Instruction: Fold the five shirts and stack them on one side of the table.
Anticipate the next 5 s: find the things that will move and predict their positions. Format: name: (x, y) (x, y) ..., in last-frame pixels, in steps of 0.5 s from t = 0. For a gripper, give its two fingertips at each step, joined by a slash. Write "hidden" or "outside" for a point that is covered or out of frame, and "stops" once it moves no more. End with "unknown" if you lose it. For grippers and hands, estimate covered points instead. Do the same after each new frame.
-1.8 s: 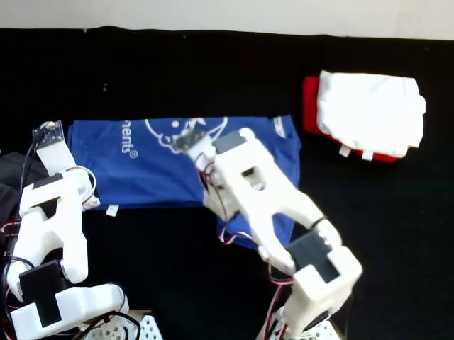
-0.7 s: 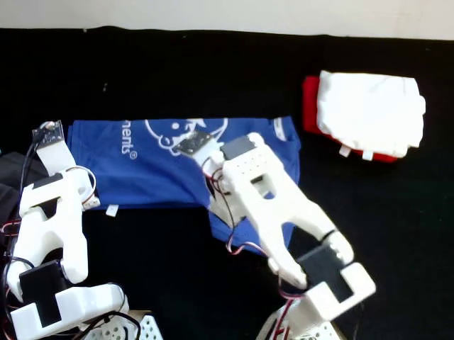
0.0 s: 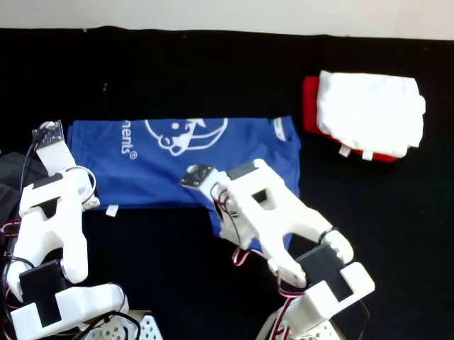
blue printed shirt: (193, 172) (193, 171) (193, 170) (193, 170) (193, 169) (189, 165) (182, 158) stops
right gripper: (238, 237)/(248, 232) (241, 228)/(249, 223) (244, 219)/(250, 215) (245, 214)/(251, 211) (246, 213)/(252, 210) (249, 191)/(255, 189) (248, 147)/(254, 145) (256, 113)/(264, 111) (251, 141)/(259, 138) (240, 152)/(248, 149) (235, 124)/(242, 122)

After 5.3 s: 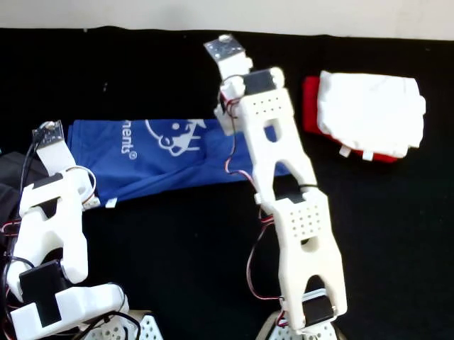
dark gray shirt: (16, 188) (16, 188) (16, 188) (16, 188) (16, 188) (16, 188) (16, 188) (16, 188) (14, 187) (8, 196) (7, 198)
left gripper: (78, 190)/(72, 190) (78, 190)/(72, 190) (78, 190)/(72, 190) (78, 190)/(72, 190) (78, 190)/(72, 190) (78, 189)/(72, 189) (77, 188)/(72, 188) (43, 156)/(36, 157) outside outside (88, 156)/(64, 152)
right gripper: (237, 116)/(243, 114) (260, 152)/(266, 150) (270, 166)/(276, 164) (234, 130)/(240, 127) (193, 156)/(199, 153) (188, 162)/(193, 159) (187, 142)/(192, 139) (224, 115)/(231, 111) (260, 129)/(267, 126) (285, 154)/(293, 151) (292, 178)/(300, 176)

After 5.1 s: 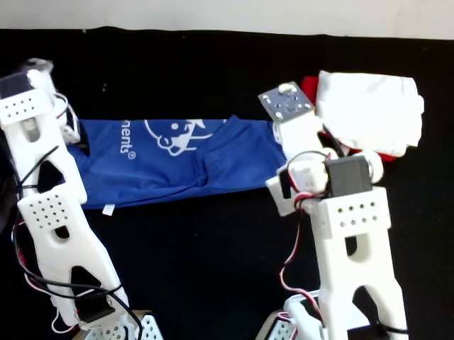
blue printed shirt: (177, 159) (177, 159) (176, 159) (166, 159) (135, 160) (157, 160) (179, 159) (197, 159) stops
left gripper: (88, 156)/(64, 152) (80, 162)/(61, 156) (80, 163)/(63, 158) (67, 157)/(61, 155) (37, 136)/(31, 135) (107, 137)/(102, 136) (177, 139)/(172, 136) (229, 143)/(224, 140) (207, 158)/(200, 154) (224, 159)/(216, 155) (229, 151)/(223, 147)
right gripper: (293, 183)/(301, 181) (296, 188)/(303, 186) (299, 198)/(307, 196) (310, 221)/(318, 219) (332, 218)/(339, 217) (328, 222)/(335, 221) (324, 225)/(331, 225) (321, 228)/(328, 227) stops

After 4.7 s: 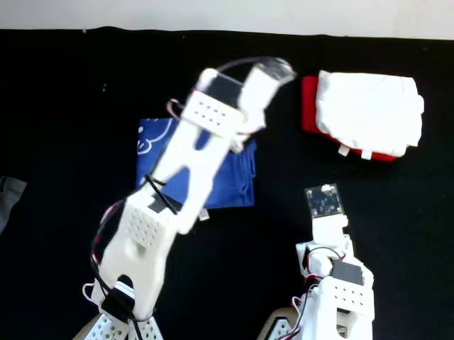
blue printed shirt: (196, 162) (196, 162) (204, 153) (204, 154) (204, 154) (204, 154) (204, 154) (204, 154) (207, 153) (212, 150) (217, 146)
left gripper: (230, 154)/(223, 149) (228, 149)/(223, 145) (236, 131)/(231, 128) (221, 127)/(215, 125) (200, 115)/(194, 113) (128, 97)/(121, 97) (81, 151)/(74, 152) (86, 203)/(80, 205) (92, 210)/(85, 212) stops
right gripper: (321, 228)/(328, 227) (321, 228)/(328, 227) (321, 228)/(328, 227) (321, 228)/(328, 227) (321, 228)/(328, 227) (323, 226)/(331, 226) (309, 211)/(320, 209) (268, 170)/(291, 166) (248, 147)/(271, 142) (247, 143)/(263, 140) (246, 140)/(255, 138)

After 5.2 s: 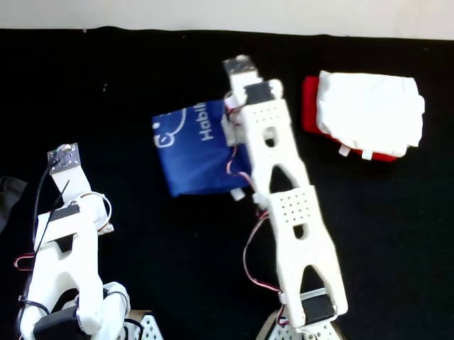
blue printed shirt: (219, 145) (250, 120) (281, 96) (313, 71) (347, 91) (369, 107) stops
left gripper: (92, 210)/(85, 212) (92, 210)/(85, 212) (92, 210)/(85, 212) (92, 210)/(85, 212) (92, 210)/(85, 212) (92, 210)/(85, 212) (92, 210)/(85, 212) (92, 210)/(85, 212) (77, 207)/(70, 210) (40, 199)/(31, 203) outside
right gripper: (245, 138)/(252, 137) (273, 117)/(280, 116) (301, 97)/(308, 96) (329, 76)/(336, 75) (375, 91)/(381, 91) (399, 104)/(406, 104) (394, 87)/(412, 87) (366, 94)/(385, 95) (331, 134)/(345, 134) (307, 199)/(317, 198) (298, 224)/(305, 222)

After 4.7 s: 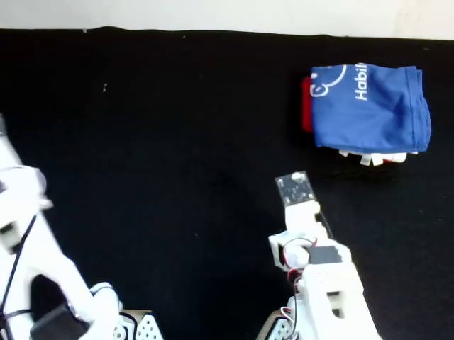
dark gray shirt: hidden (7, 198) (7, 197) (51, 167) (130, 138) (161, 142) (157, 159) (157, 157) (157, 157) (165, 153) (220, 149)
left gripper: (26, 195)/(16, 200) outside outside (63, 106)/(56, 108) (103, 97)/(96, 97) (124, 102)/(109, 102) (113, 122)/(89, 120) outside outside outside outside
right gripper: (298, 225)/(306, 223) (298, 224)/(305, 222) (298, 224)/(305, 222) (298, 224)/(305, 222) (298, 224)/(305, 222) (282, 214)/(291, 210) (256, 198)/(269, 191) (170, 210)/(189, 194) (162, 198)/(180, 181) (225, 154)/(231, 150) (312, 123)/(319, 121)

